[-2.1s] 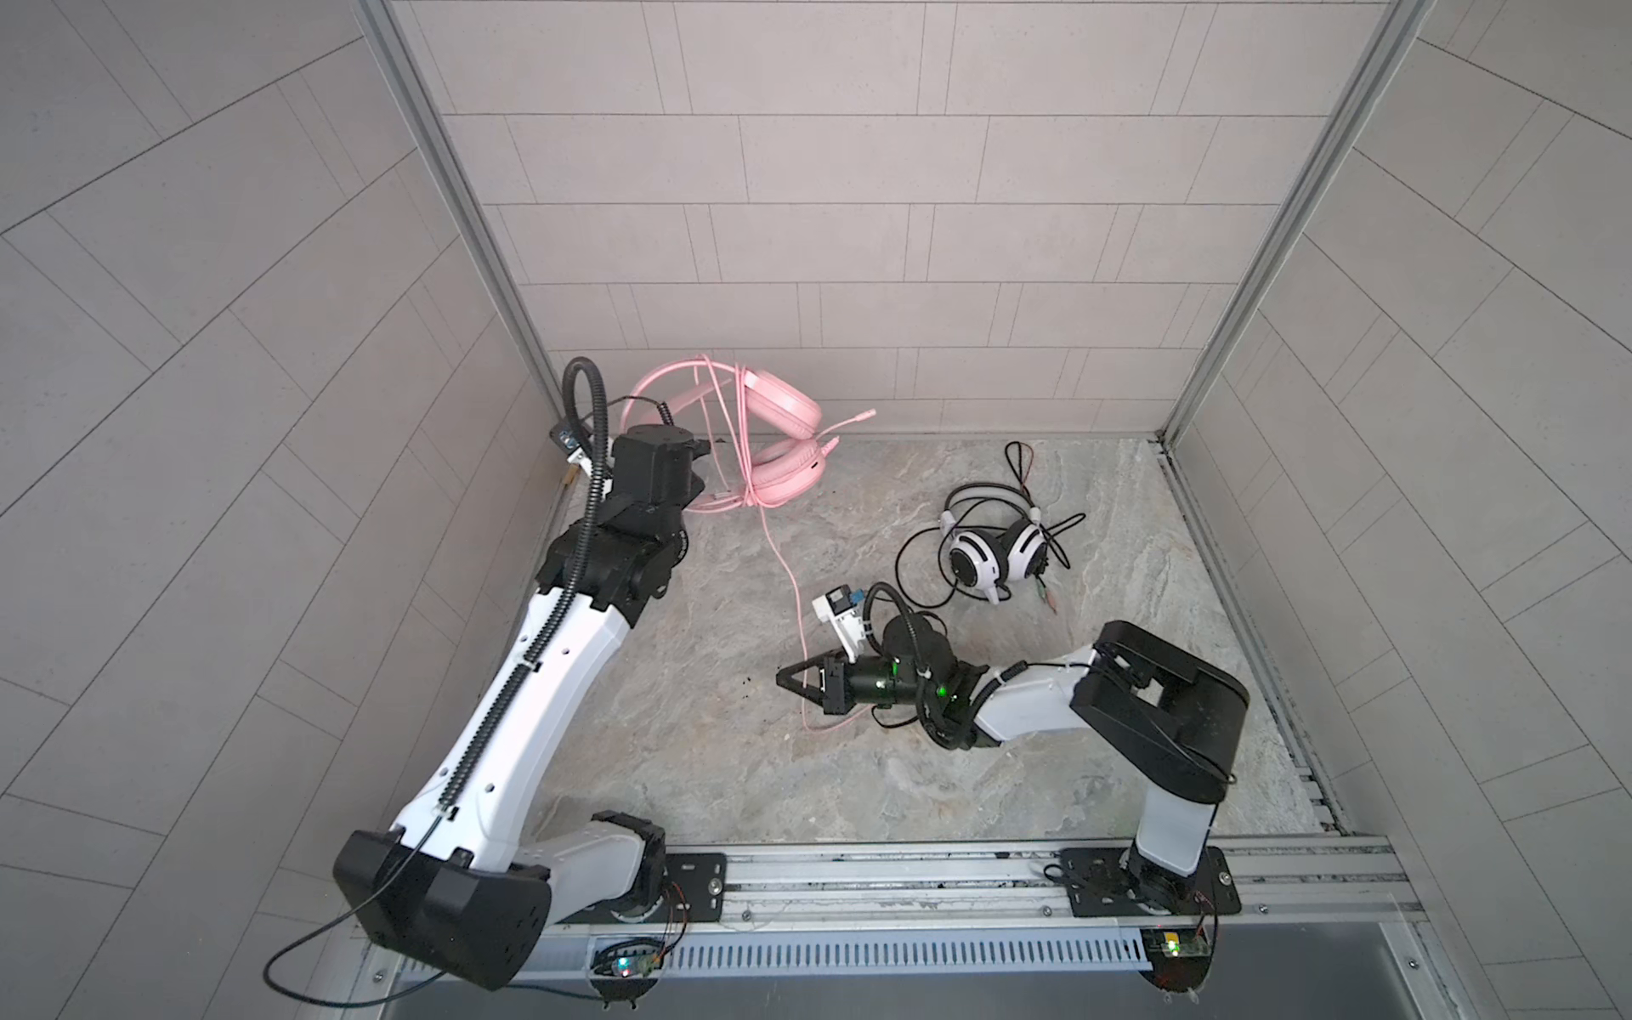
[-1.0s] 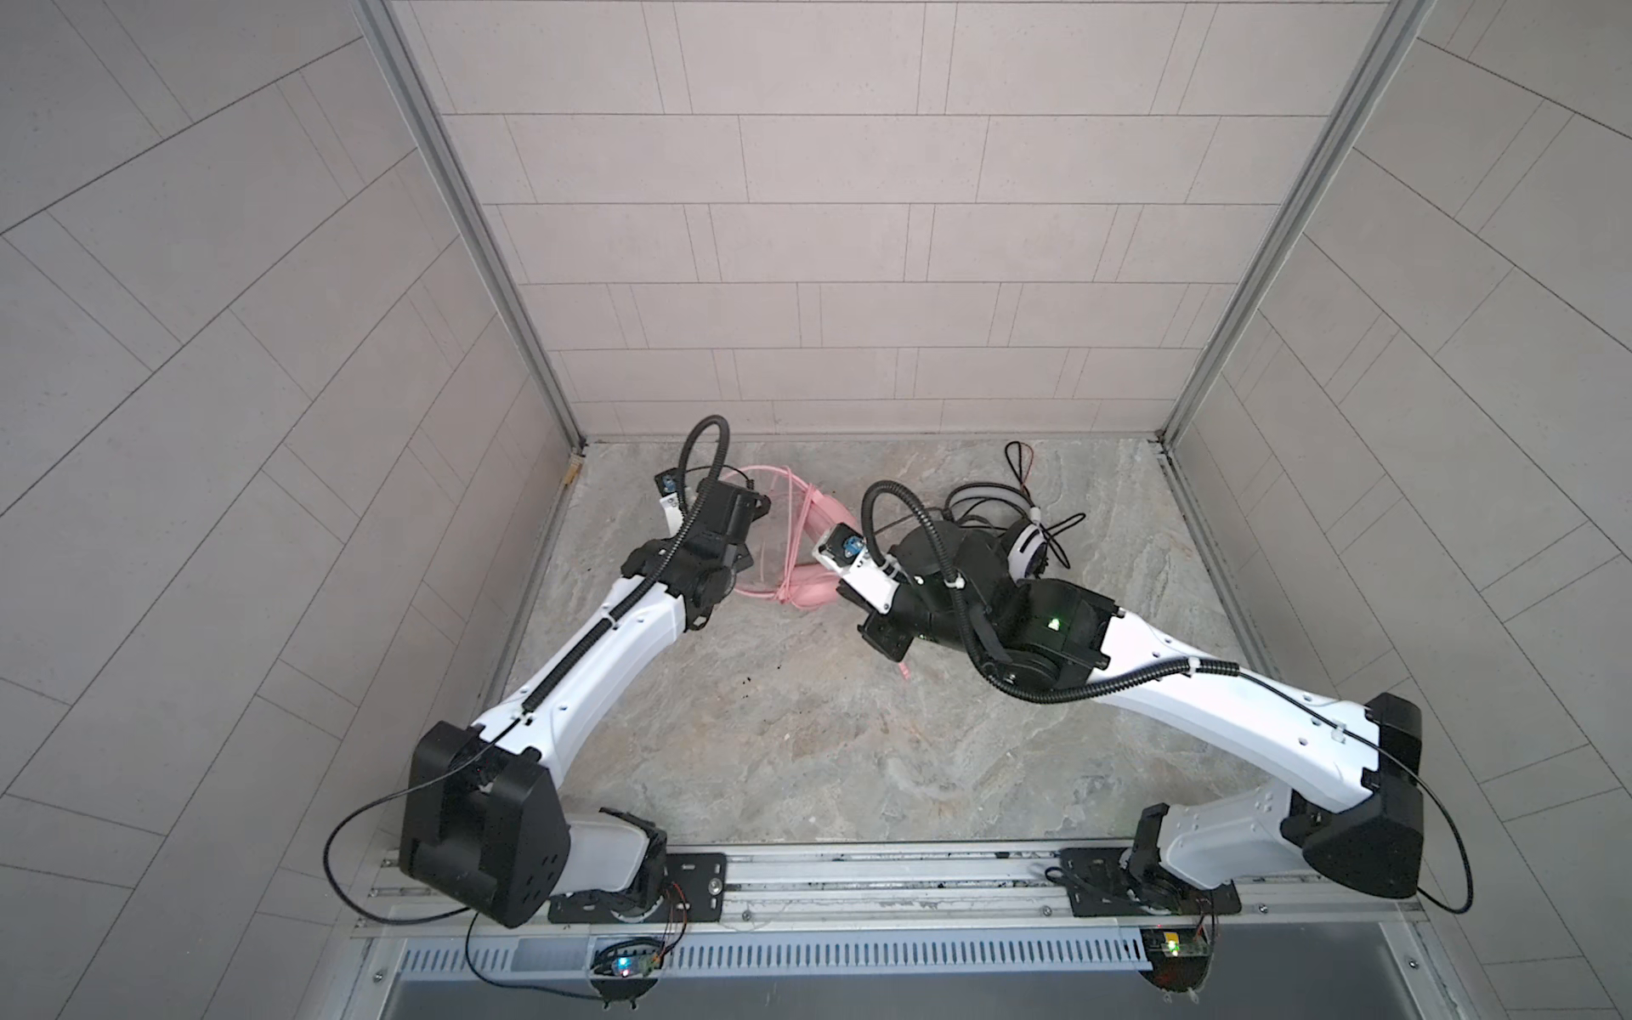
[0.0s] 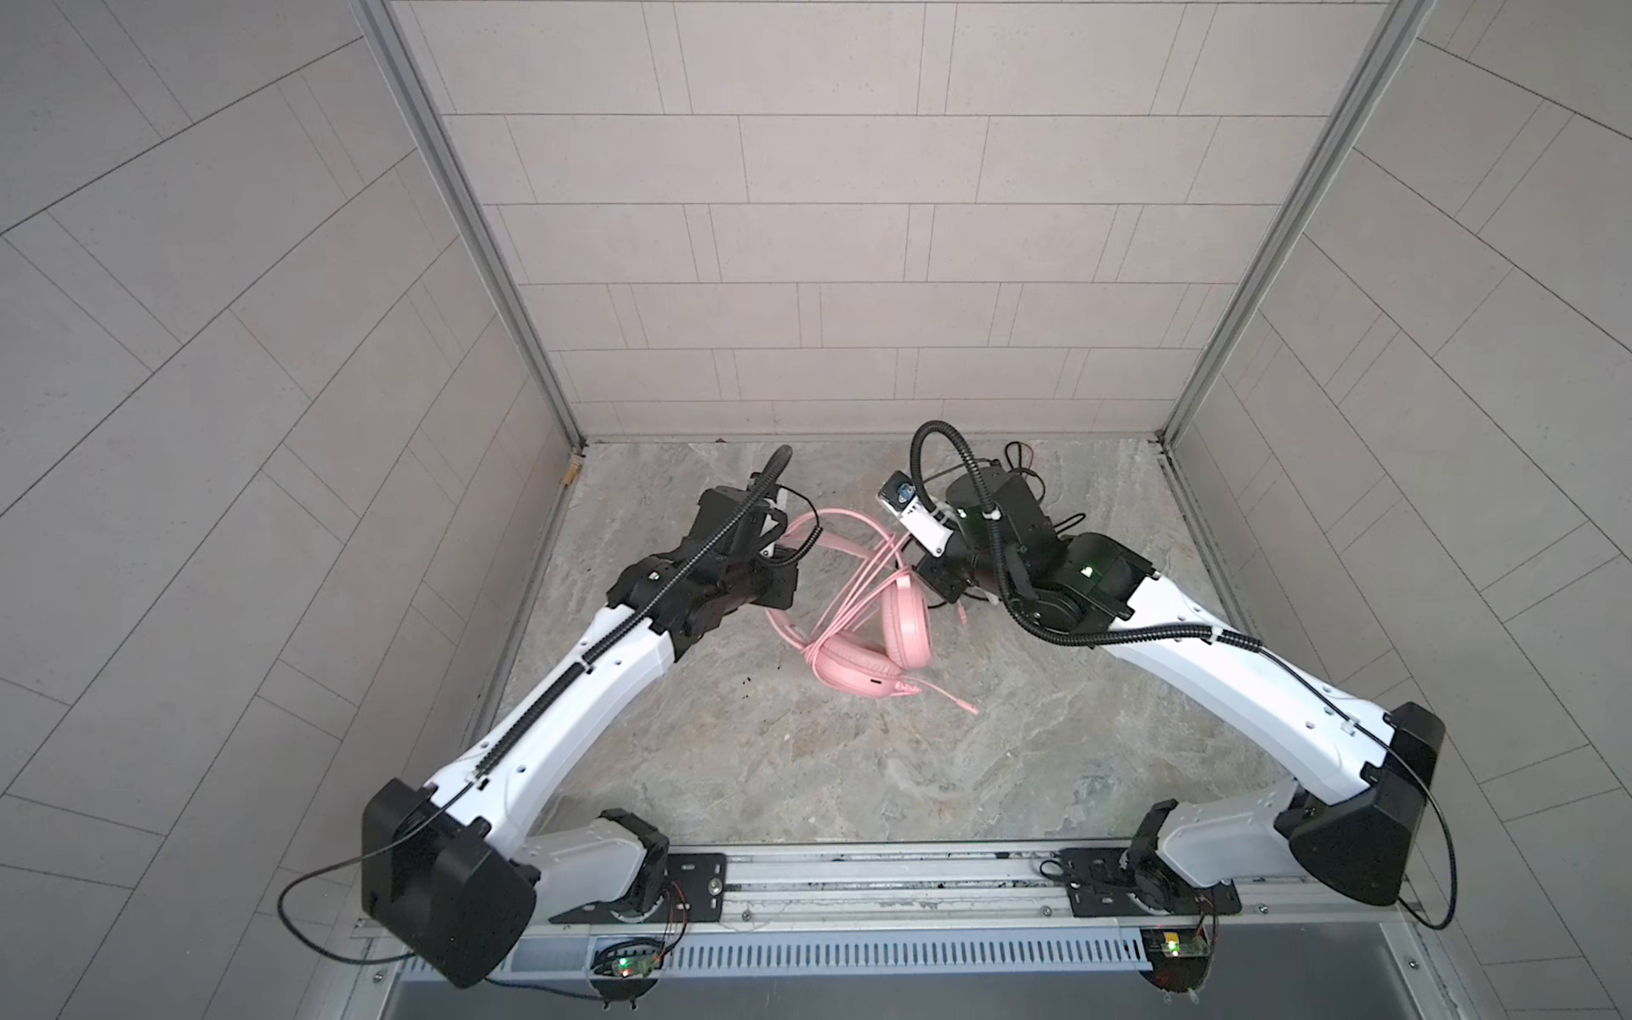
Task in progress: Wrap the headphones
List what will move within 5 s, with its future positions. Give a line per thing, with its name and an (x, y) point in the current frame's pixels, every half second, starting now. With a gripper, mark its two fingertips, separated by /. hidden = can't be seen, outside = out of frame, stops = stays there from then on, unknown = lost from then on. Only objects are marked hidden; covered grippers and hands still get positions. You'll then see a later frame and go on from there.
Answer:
pink headphones: (854, 612) (862, 632) (874, 629) (884, 605) (885, 577) (885, 565) (885, 558) (887, 557) (887, 552) (882, 538) (864, 510)
left gripper: (785, 564)/(783, 584) (793, 571)/(786, 591) (809, 557)/(800, 577) (823, 533)/(813, 551) (822, 513)/(814, 528) (821, 503)/(815, 518) (821, 498)/(816, 513) (823, 499)/(818, 513) (825, 498)/(820, 511) (820, 494)/(817, 510) (786, 501)/(791, 518)
right gripper: (915, 561)/(918, 571) (914, 543)/(916, 553) (914, 534)/(917, 544) (923, 550)/(926, 560) (941, 601)/(943, 611) (939, 615)/(942, 625) (936, 618)/(938, 629) (938, 612)/(938, 622) (936, 611)/(938, 622) (926, 608)/(928, 618) (887, 612)/(890, 621)

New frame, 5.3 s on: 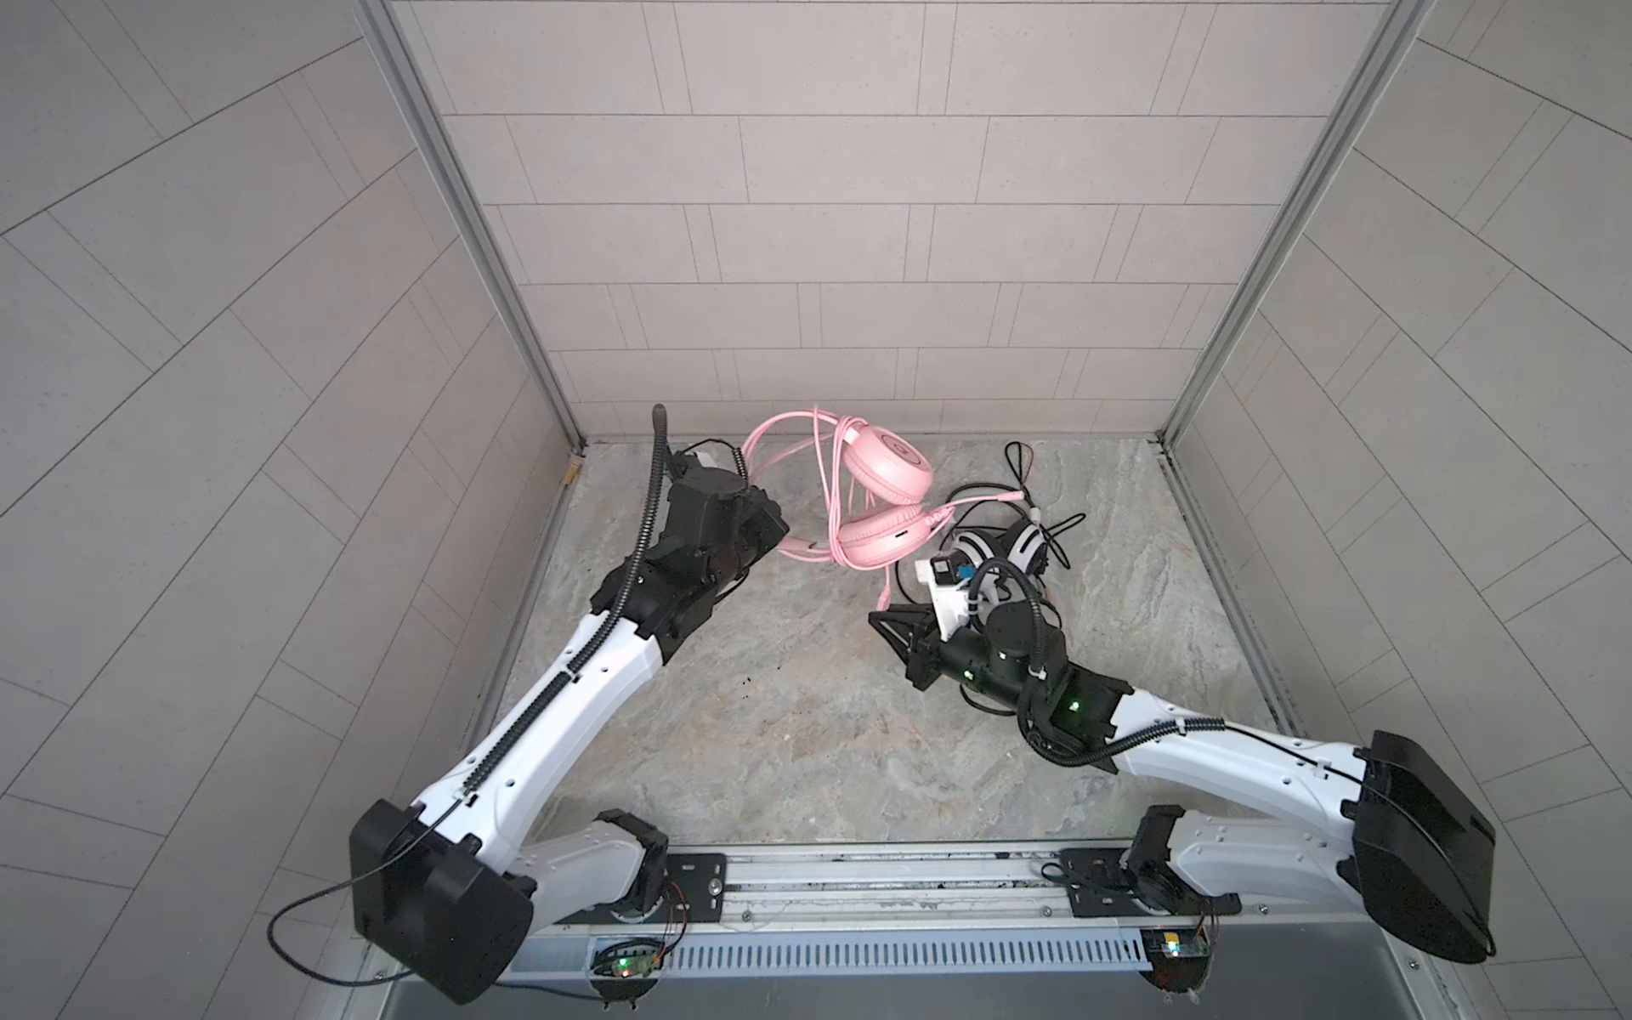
pink headphones: (854, 495) (830, 498) (813, 507) (815, 522) (848, 570) (861, 592) (857, 596) (850, 592) (855, 584) stops
left gripper: (768, 505)/(778, 523) (745, 500)/(758, 518) (736, 502)/(750, 519) (753, 514)/(763, 529) (779, 545)/(782, 564) (792, 562)/(790, 582) (781, 571)/(779, 591) (766, 566)/(768, 589) (777, 554)/(776, 573) stops
right gripper: (867, 615)/(870, 622) (841, 611)/(843, 621) (826, 602)/(830, 612) (834, 579)/(839, 590) (846, 561)/(851, 571) (862, 562)/(867, 572) (914, 554)/(917, 564) (925, 599)/(928, 606) (914, 614)/(916, 623) stops

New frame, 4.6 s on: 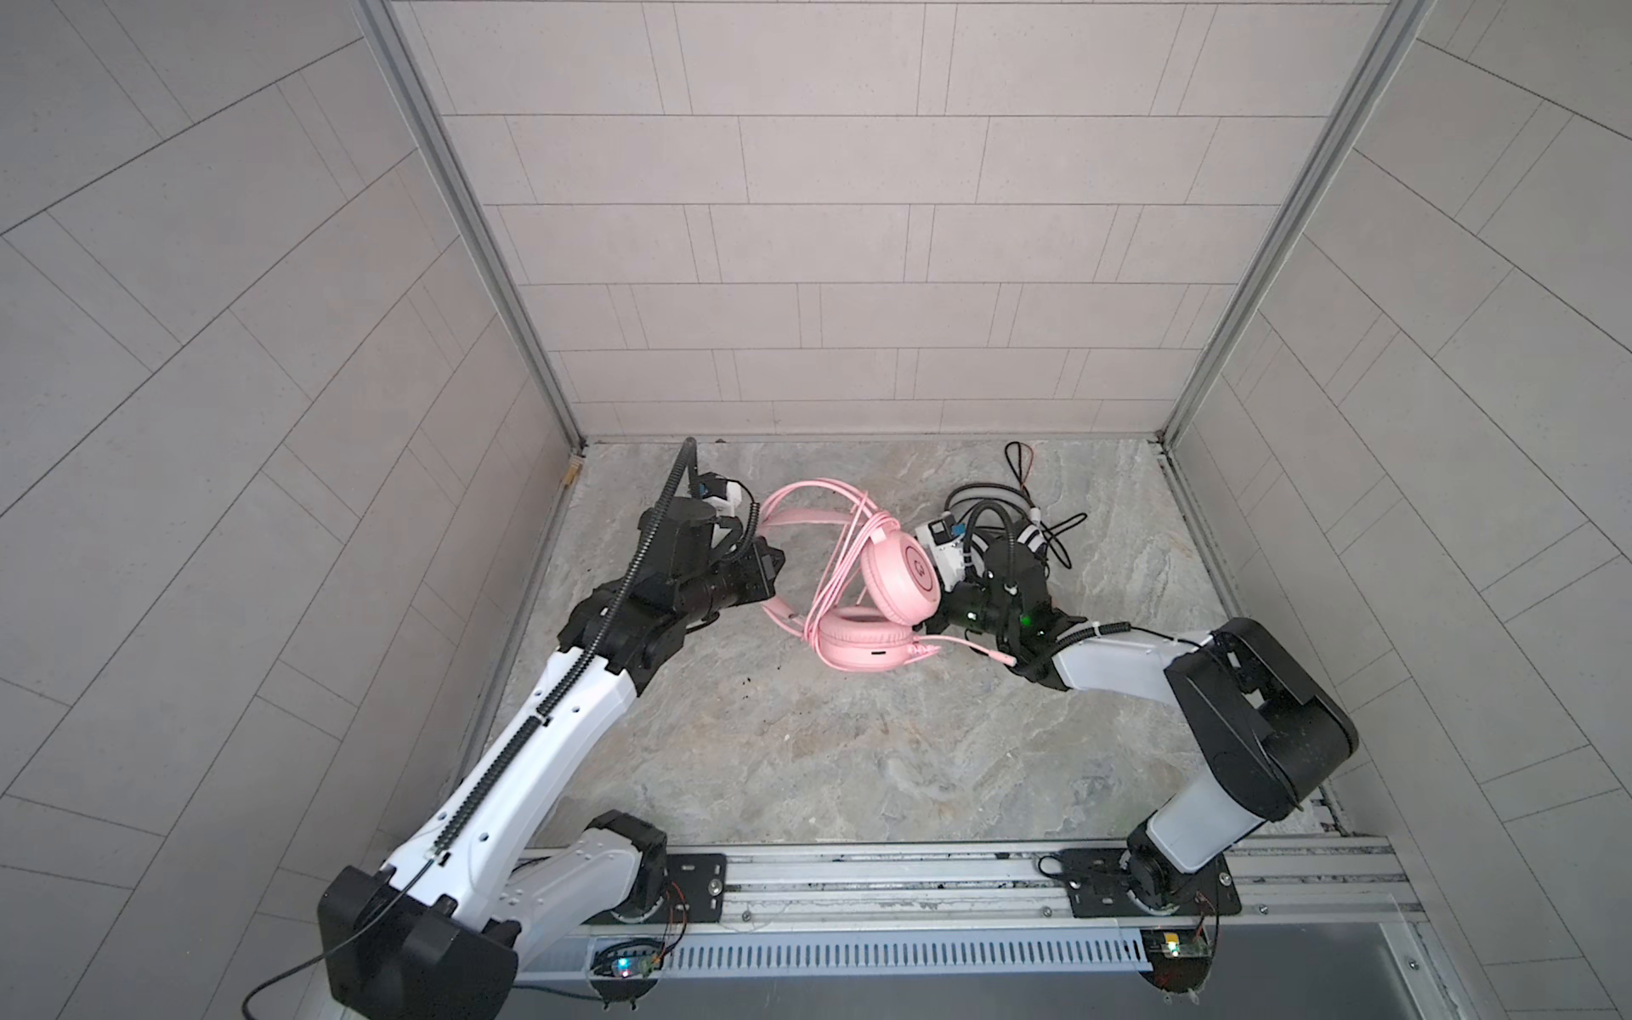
pink headphones: (859, 584) (859, 579) (825, 548) (800, 528) (796, 526) (793, 523) (839, 553) (859, 576) (867, 605) (873, 622) (873, 627)
left gripper: (783, 553)/(780, 571) (783, 546)/(780, 564) (745, 553)/(757, 573) (725, 552)/(743, 570) (718, 547)/(736, 563) (719, 533)/(734, 548) (778, 543)/(783, 561) (801, 548)/(801, 569) (810, 563)/(806, 583) (817, 575)/(811, 595) (819, 581)/(813, 602)
right gripper: (913, 612)/(915, 622) (910, 612)/(913, 622) (859, 607)/(862, 617) (829, 604)/(832, 614) (818, 615)/(822, 626) (806, 609)/(811, 620) (826, 620)/(831, 630) (834, 640)/(839, 650) (838, 646)/(844, 654) (844, 651)/(851, 658) (852, 641)/(859, 651)

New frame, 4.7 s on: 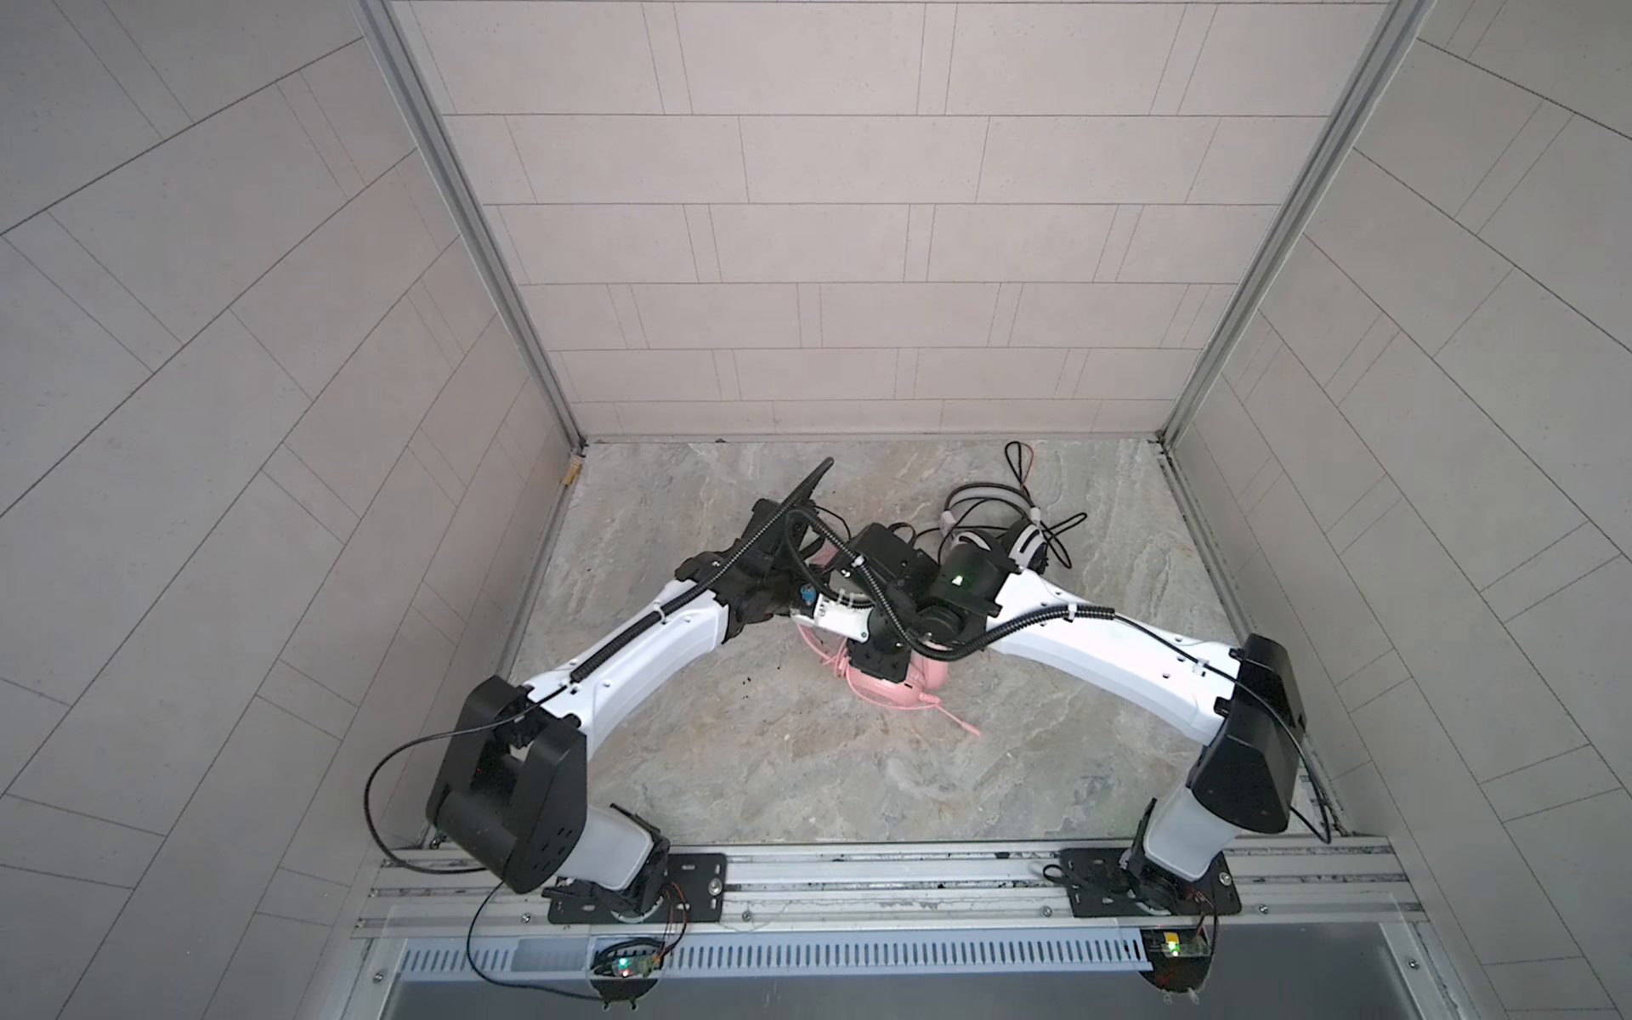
pink headphones: (875, 625) (872, 629) (870, 632) (861, 624) (848, 607) (819, 556) (801, 535) (804, 525) (801, 528) stops
left gripper: (819, 579)/(813, 599) (820, 583)/(812, 603) (821, 586)/(811, 607) (807, 596)/(798, 614) (788, 598)/(783, 614) (748, 567)/(759, 584) (737, 550)/(747, 562) (749, 538)/(759, 551) (748, 530)/(763, 541) (739, 538)/(756, 558) (733, 555)/(749, 590)
right gripper: (847, 653)/(854, 660) (856, 634)/(862, 645) (864, 615)/(870, 630) (897, 592)/(906, 609) (926, 573)/(938, 592) (942, 572)/(949, 598) (952, 583)/(958, 607) (964, 587)/(969, 608) (1006, 562)/(1011, 591) (1022, 534)/(1032, 565) (1010, 518)/(1026, 543)

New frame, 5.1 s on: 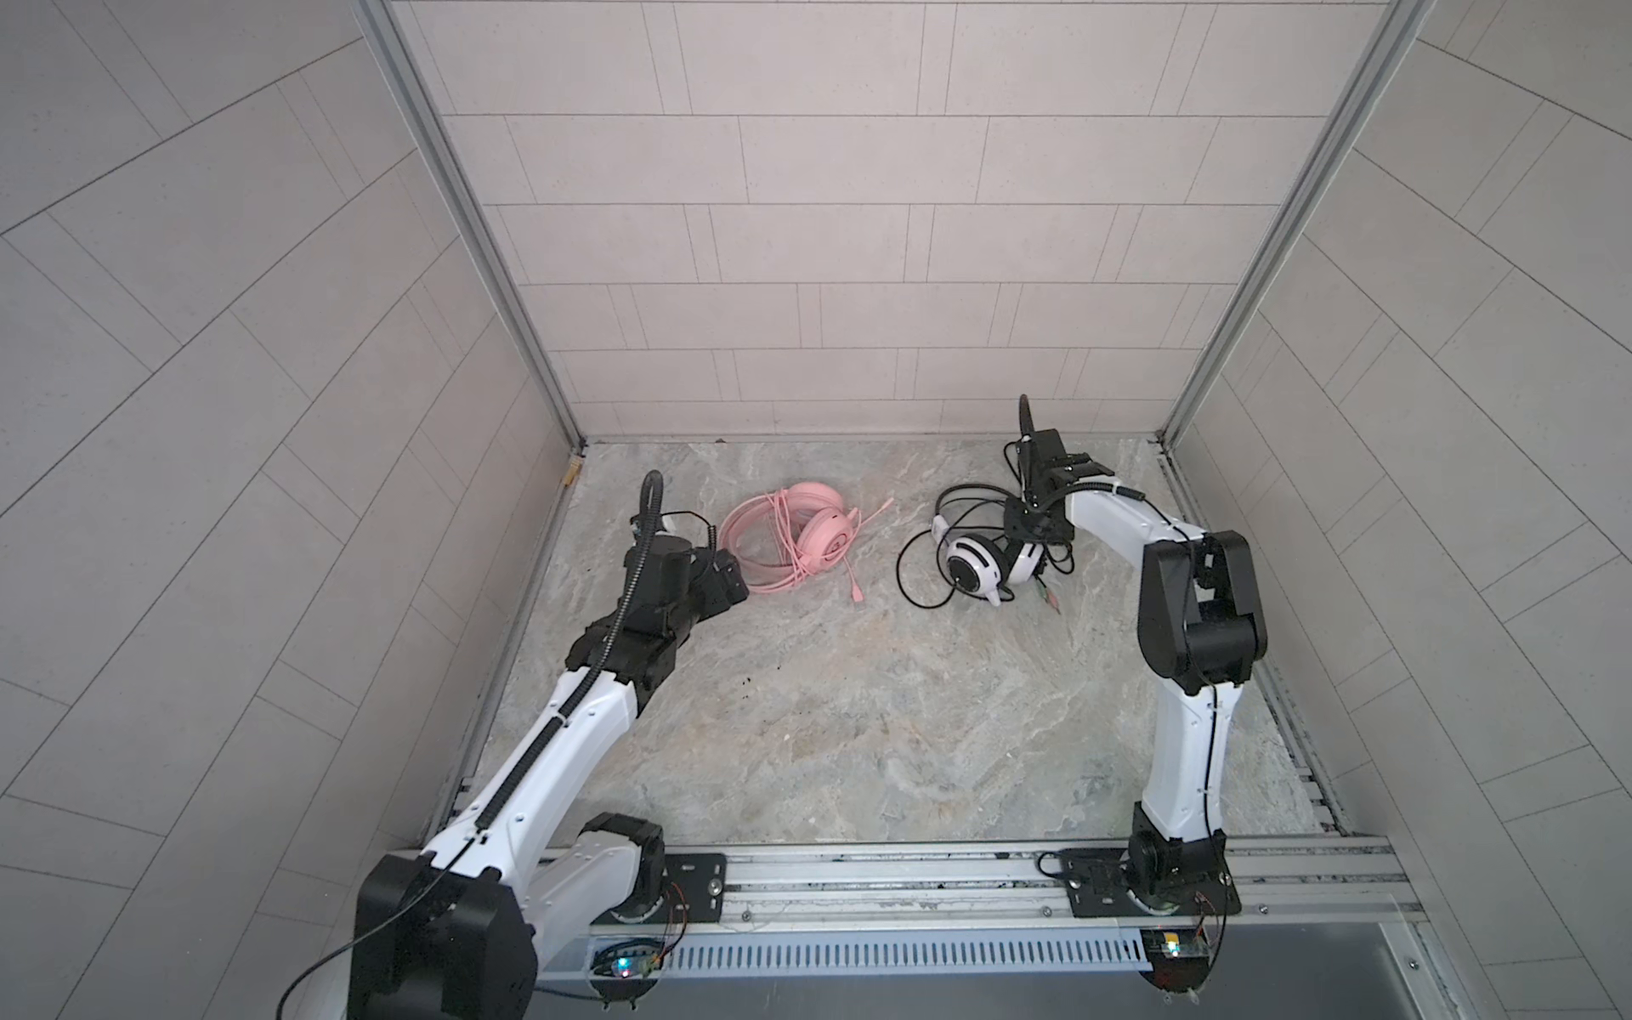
black and white headphones: (987, 546) (980, 573) (977, 596) (985, 606) (979, 612) (969, 612) (953, 612) (937, 612) (898, 573) (862, 533) (880, 471)
left gripper: (732, 558)/(747, 597) (807, 549)/(805, 591) (879, 542)/(862, 588) (925, 546)/(904, 593) (920, 549)/(900, 597) (913, 552)/(896, 592) (903, 555)/(890, 584) (894, 558)/(884, 575) (849, 528)/(839, 544) (802, 486)/(794, 502) (795, 423)/(788, 440)
right gripper: (1007, 515)/(1025, 538) (1003, 546)/(1022, 561) (1001, 574)/(1021, 581) (1002, 589)/(1023, 594) (992, 597)/(1012, 602) (989, 597)/(1008, 607) (985, 598)/(1001, 615) (980, 599)/(993, 623) (983, 572)/(996, 614) (979, 569)/(993, 618) (966, 570)/(983, 617)

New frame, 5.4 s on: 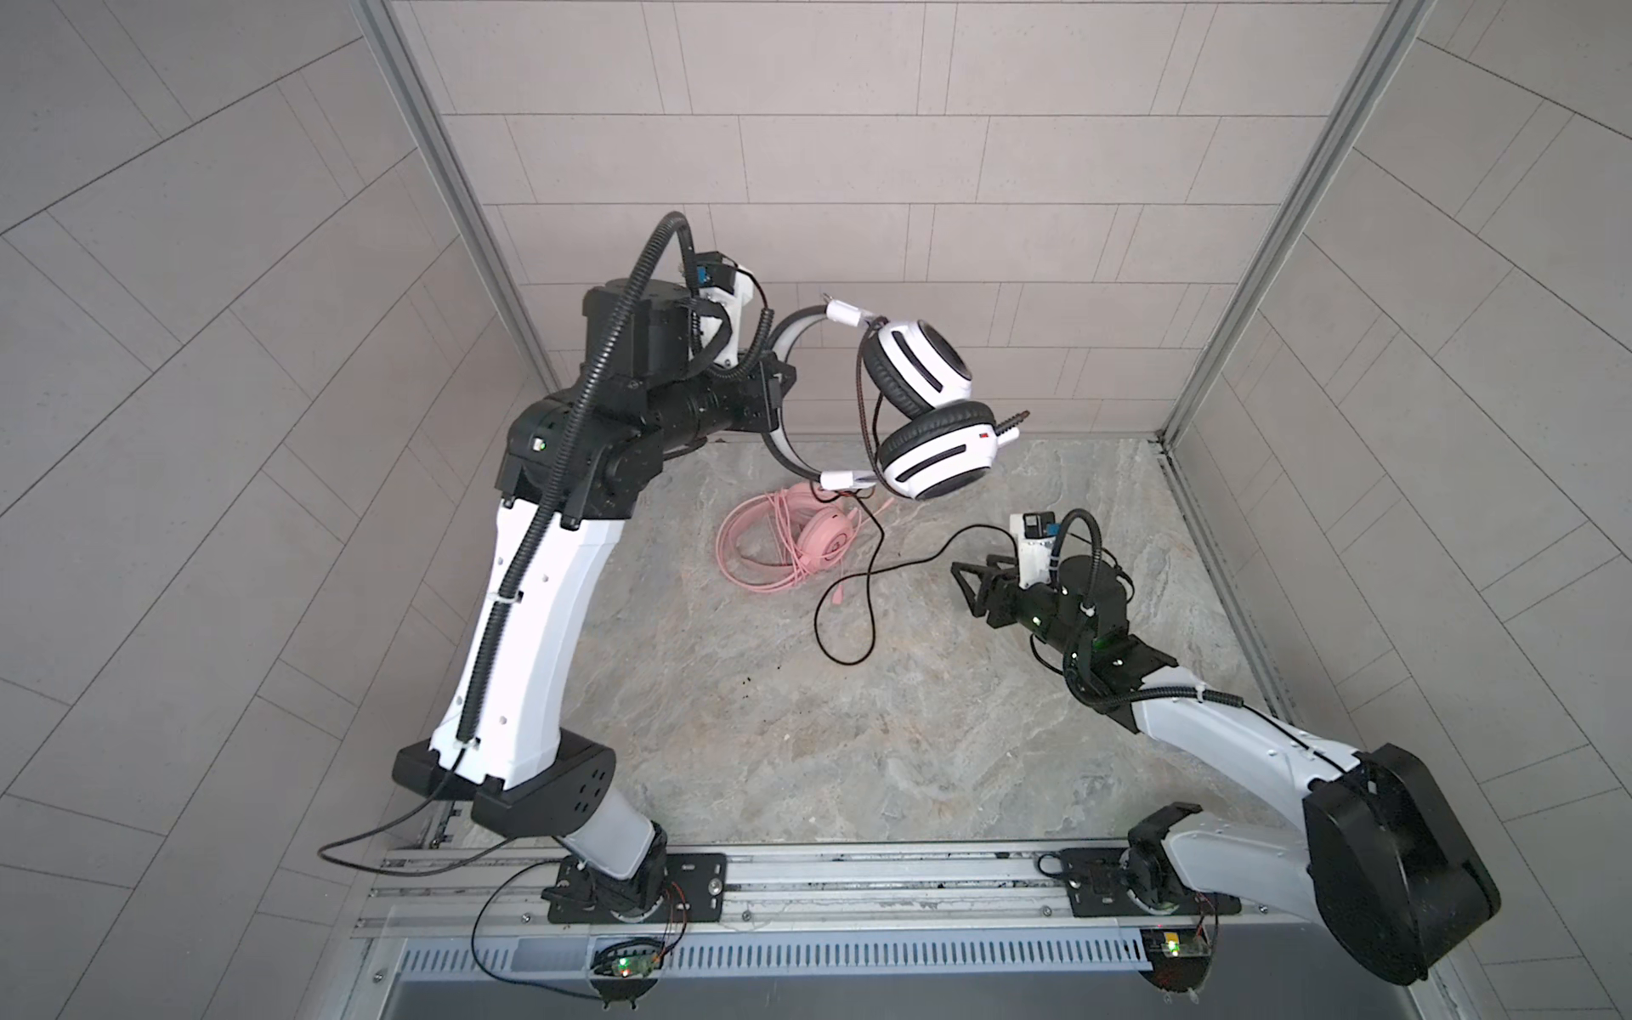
black and white headphones: (900, 408) (913, 433) (905, 426) (903, 428) (903, 431) (865, 405) (768, 330) (724, 286) (773, 327) (915, 484) (938, 497)
left gripper: (793, 372)/(788, 388) (813, 408)/(806, 423) (803, 393)/(798, 408) (801, 398)/(796, 413) (801, 400)/(796, 416) (762, 394)/(762, 411) (664, 363)/(674, 386) (636, 329)/(646, 350) (697, 359)/(705, 379) (844, 444)/(839, 462) (862, 451)/(854, 469)
right gripper: (954, 564)/(974, 612) (913, 599)/(943, 640) (877, 553)/(910, 589) (885, 574)/(923, 609) (898, 569)/(941, 604) (901, 581)/(927, 604) (1012, 573)/(1020, 585) (1076, 600)/(1081, 610) (1043, 594)/(1048, 604) (1040, 541)/(1045, 553) (1012, 551)/(1017, 564)

